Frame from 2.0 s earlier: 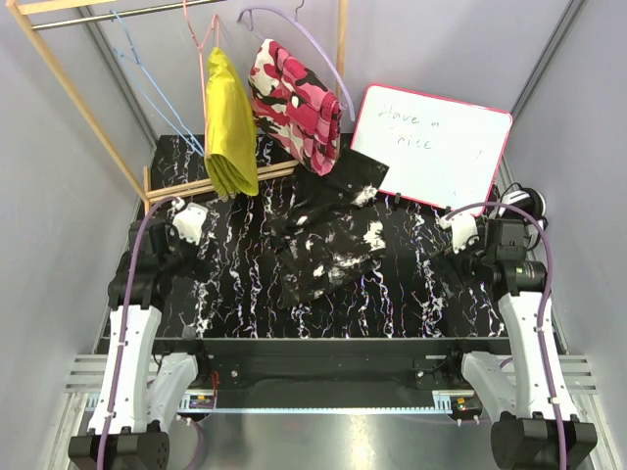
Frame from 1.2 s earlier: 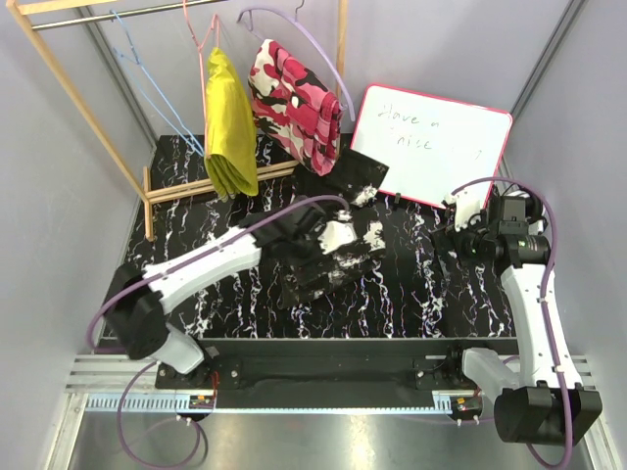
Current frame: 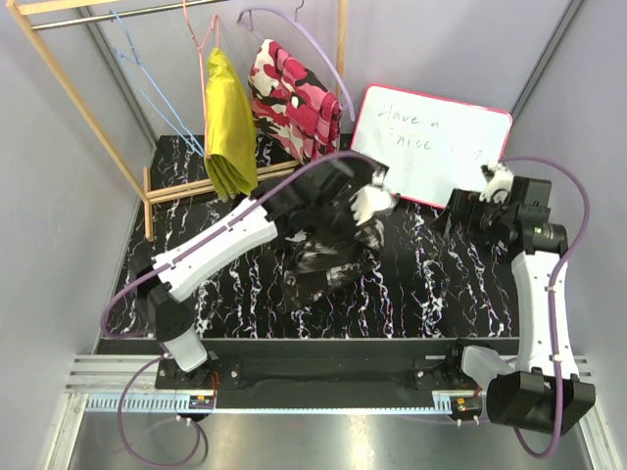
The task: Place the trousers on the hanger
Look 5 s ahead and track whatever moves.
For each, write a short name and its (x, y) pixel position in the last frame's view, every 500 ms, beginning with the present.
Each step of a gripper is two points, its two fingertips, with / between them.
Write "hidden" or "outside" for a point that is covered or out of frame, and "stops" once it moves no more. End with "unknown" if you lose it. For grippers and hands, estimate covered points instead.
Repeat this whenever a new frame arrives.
black trousers with white blotches: (331, 233) (369, 265) (388, 280) (386, 281) (375, 287) (362, 289) (360, 288) (352, 281) (326, 269) stops
robot's left gripper: (355, 240)/(355, 240) (451, 234)/(455, 262) (326, 211)/(340, 238) (344, 232)/(350, 258) (277, 270)/(277, 270) (246, 269)/(254, 295) (298, 259)/(297, 291) (276, 282)/(276, 282) (238, 293)/(238, 293) (240, 287)/(240, 287) (237, 283)/(237, 283)
robot's right gripper: (433, 225)/(462, 229) (476, 197)/(511, 203) (450, 245)/(477, 239) (434, 288)/(452, 282) (433, 265)/(433, 265) (402, 239)/(420, 226) (390, 305)/(403, 287) (400, 295)/(403, 292) (418, 243)/(432, 233) (409, 291)/(423, 286) (422, 286)/(422, 286)

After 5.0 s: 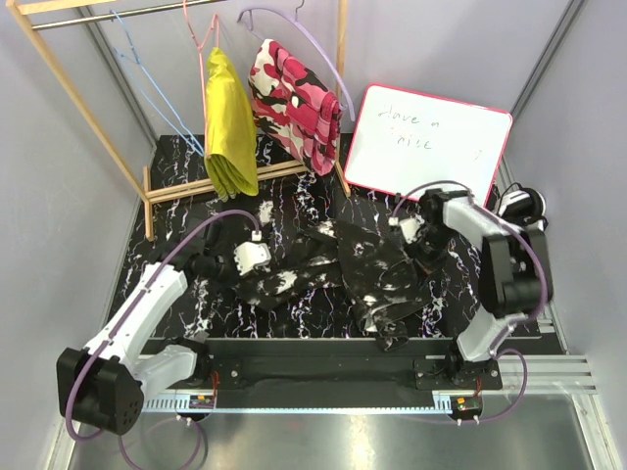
black trousers with white blotches: (324, 268) (348, 255) (340, 260) (339, 260) (339, 260) (336, 263) (331, 267) (331, 270) (329, 285) (328, 291) (328, 292)
robot's left gripper: (236, 283)/(236, 283) (238, 265)/(239, 267) (225, 243)/(237, 262) (223, 260)/(229, 283) (229, 272)/(228, 288) (209, 269)/(209, 269) (160, 262)/(160, 262) (152, 259)/(152, 259) (157, 301)/(157, 309) (166, 229)/(171, 258) (226, 240)/(223, 269)
robot's right gripper: (422, 286)/(422, 286) (462, 214)/(471, 206) (415, 271)/(428, 252) (397, 316)/(405, 299) (406, 302)/(406, 302) (434, 282)/(434, 282) (470, 290)/(470, 290) (477, 293)/(477, 293) (480, 331)/(485, 308) (463, 303)/(474, 274) (440, 278)/(453, 263)

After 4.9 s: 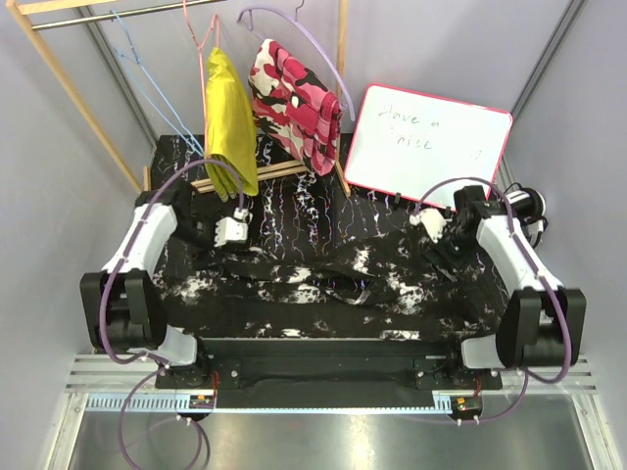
black trousers with white blotches: (328, 292) (328, 292) (316, 298) stops
robot's left gripper: (223, 239)/(221, 268) (231, 255)/(231, 255) (211, 290)/(213, 300) (199, 230)/(206, 251) (206, 228)/(204, 248) (215, 230)/(208, 249) (210, 244)/(210, 244) (205, 220)/(205, 220) (172, 233)/(172, 233) (177, 239)/(177, 239) (177, 258)/(179, 261)
robot's right gripper: (441, 281)/(454, 264) (435, 272)/(441, 267) (455, 272)/(460, 268) (429, 250)/(436, 243) (369, 276)/(377, 264) (345, 284)/(353, 268) (346, 276)/(354, 262) (359, 262)/(371, 247) (390, 245)/(390, 245) (397, 262)/(397, 262) (395, 280)/(398, 275)

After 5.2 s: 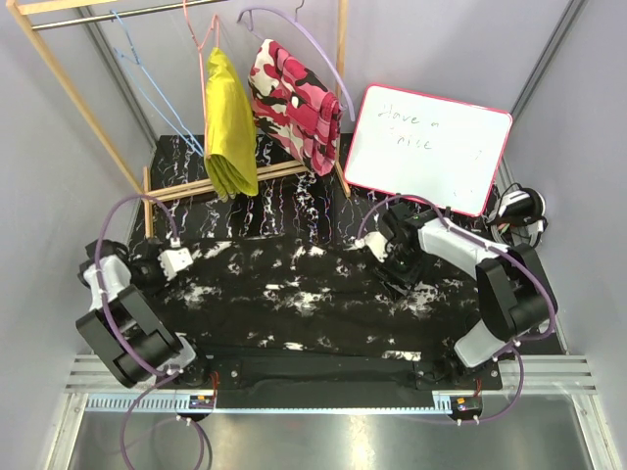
black trousers with white blotches: (315, 296) (315, 296) (315, 296) (315, 295) (315, 294) (315, 292) (315, 289) (315, 284) (316, 287) (317, 291) (317, 310)
robot's left gripper: (171, 267)/(180, 286) (167, 235)/(177, 258) (174, 230)/(183, 251) (179, 230)/(188, 251) (186, 243)/(187, 244) (169, 232)/(169, 232) (163, 229)/(163, 229) (163, 226)/(163, 226) (163, 222)/(163, 222) (151, 241)/(151, 241) (144, 282)/(146, 284)
robot's right gripper: (396, 299)/(404, 285) (411, 254)/(422, 243) (431, 239)/(443, 229) (442, 235)/(456, 223) (445, 230)/(460, 217) (443, 234)/(461, 219) (444, 242)/(451, 237) (448, 226)/(448, 226) (451, 218)/(451, 218) (454, 238)/(454, 238) (460, 301)/(464, 292)

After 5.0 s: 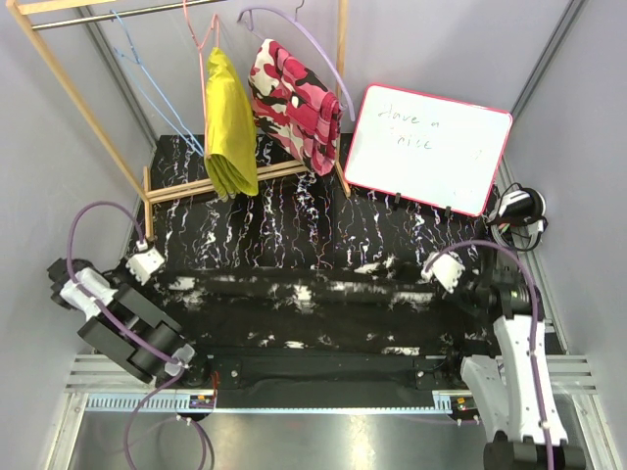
black trousers with white blotches: (317, 309) (319, 313) (319, 313) (321, 289) (321, 282) stops
robot's left gripper: (144, 282)/(146, 284) (125, 291)/(140, 307) (165, 305)/(173, 321) (167, 279)/(175, 291) (163, 266)/(171, 284) (203, 279)/(206, 301) (216, 279)/(217, 298) (218, 286)/(218, 291) (213, 277)/(213, 277) (211, 307)/(211, 307) (204, 302)/(204, 311)
robot's right gripper: (460, 301)/(465, 292) (468, 305)/(482, 278) (453, 308)/(462, 298) (446, 280)/(456, 274) (449, 266)/(460, 255) (420, 289)/(428, 277) (400, 297)/(407, 283) (395, 292)/(397, 288) (399, 282)/(399, 282) (401, 300)/(401, 300) (401, 307)/(403, 302)

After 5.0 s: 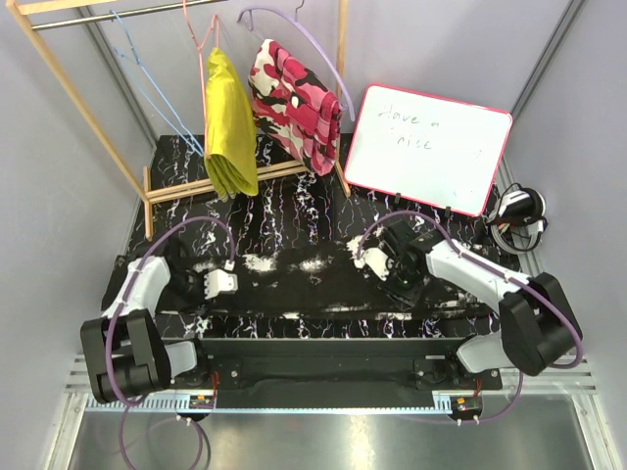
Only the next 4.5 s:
black trousers with white blotches: (319, 281) (319, 281) (321, 281) (329, 283) (336, 285) (336, 285) (332, 285) (318, 283) (290, 275) (291, 271)
robot's left gripper: (203, 302)/(203, 312) (195, 278)/(200, 292) (190, 289)/(197, 301) (175, 279)/(196, 293) (120, 289)/(149, 287) (123, 293)/(147, 292) (143, 291)/(143, 291) (116, 264)/(116, 264) (86, 245)/(87, 245) (138, 219)/(138, 219)
robot's right gripper: (402, 308)/(404, 302) (410, 300)/(417, 287) (425, 306)/(434, 296) (445, 308)/(456, 302) (446, 308)/(458, 301) (446, 304)/(459, 296) (443, 308)/(453, 300) (426, 311)/(434, 303) (437, 291)/(449, 282) (455, 293)/(466, 288)

